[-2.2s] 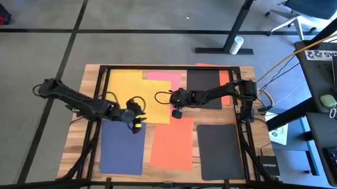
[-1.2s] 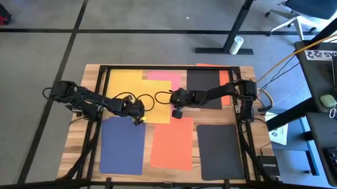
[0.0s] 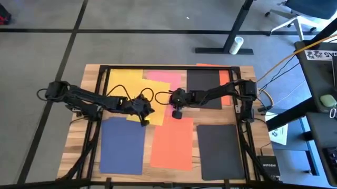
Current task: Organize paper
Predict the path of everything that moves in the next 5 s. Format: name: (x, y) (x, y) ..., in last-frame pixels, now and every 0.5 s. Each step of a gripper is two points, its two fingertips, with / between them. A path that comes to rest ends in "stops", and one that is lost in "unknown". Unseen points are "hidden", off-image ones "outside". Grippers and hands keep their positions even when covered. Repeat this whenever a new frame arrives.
yellow paper sheet: (148, 101) (148, 101) (148, 100) (144, 98) (140, 95) (138, 94) (137, 93) (136, 92) (131, 92) (128, 91) (127, 91)
left gripper: (151, 119)/(155, 111) (159, 116)/(163, 109) (163, 115)/(164, 111) (161, 114)/(162, 111) (159, 107)/(159, 105) (159, 102)/(159, 100) (160, 98)/(159, 95) (160, 94)/(159, 92) (155, 93)/(152, 86) (153, 99)/(150, 91) (152, 106)/(150, 98)

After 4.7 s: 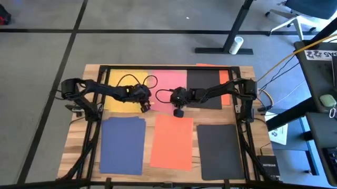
left gripper: (154, 103)/(152, 96) (151, 107)/(150, 100) (149, 111)/(148, 104) (147, 115)/(146, 108) (145, 116)/(144, 109) (145, 114)/(144, 110) (145, 113)/(144, 111) (146, 113)/(145, 111) (147, 112)/(147, 111) stops

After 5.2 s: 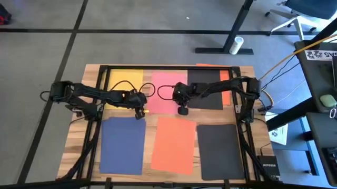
left gripper: (149, 111)/(148, 110) (150, 112)/(149, 110) (150, 112)/(150, 111) (151, 112)/(151, 110) (152, 112)/(151, 110) (152, 112)/(151, 110) (152, 111)/(151, 110) (152, 111)/(151, 109) (152, 106)/(152, 105) (153, 100)/(153, 99) (154, 98)/(153, 97)
right gripper: (179, 105)/(179, 102) (182, 107)/(182, 104) (184, 109)/(184, 106) (185, 109)/(185, 107) (184, 109)/(184, 107) (183, 109)/(183, 107) (183, 109)/(183, 106) (183, 108)/(183, 106) (183, 104)/(183, 102) (182, 100)/(182, 97) (182, 98)/(182, 96)

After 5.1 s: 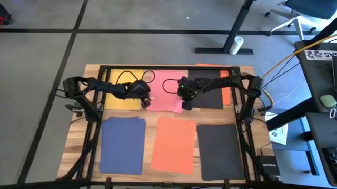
left gripper: (154, 98)/(153, 97) (153, 99)/(152, 97) (152, 96)/(152, 94) (152, 95)/(151, 94) (152, 95)/(151, 94) (151, 98)/(151, 96) (151, 102)/(150, 100) (151, 105)/(150, 103) stops
right gripper: (182, 98)/(182, 96) (182, 98)/(182, 96) (183, 96)/(183, 93) (182, 96)/(182, 93) (181, 95)/(181, 93) (181, 98)/(181, 96) (181, 103)/(181, 101) (180, 107)/(180, 104) stops

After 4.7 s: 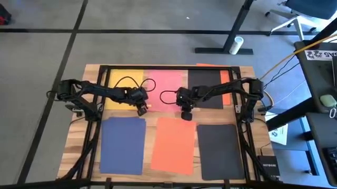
black paper sheet: (205, 88) (205, 88) (205, 88) (205, 88) (205, 88) (205, 88) (207, 87) (206, 107) (217, 132) (219, 146) (220, 153)
right gripper: (180, 107)/(180, 104) (180, 107)/(180, 104) (181, 107)/(181, 104) (183, 105)/(184, 100) (184, 108)/(186, 96) (185, 109)/(189, 96) (188, 105)/(189, 102) (188, 110)/(189, 108) (195, 129)/(195, 127) (196, 137)/(197, 135) (197, 142)/(197, 140)

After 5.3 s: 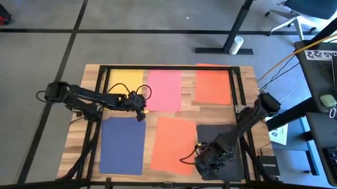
right gripper: (197, 145)/(198, 143) (200, 147)/(200, 144) (202, 148)/(202, 146) (203, 148)/(203, 146) (202, 150)/(203, 145) (192, 137)/(194, 129) (183, 117)/(185, 106) (178, 110)/(181, 100) stops

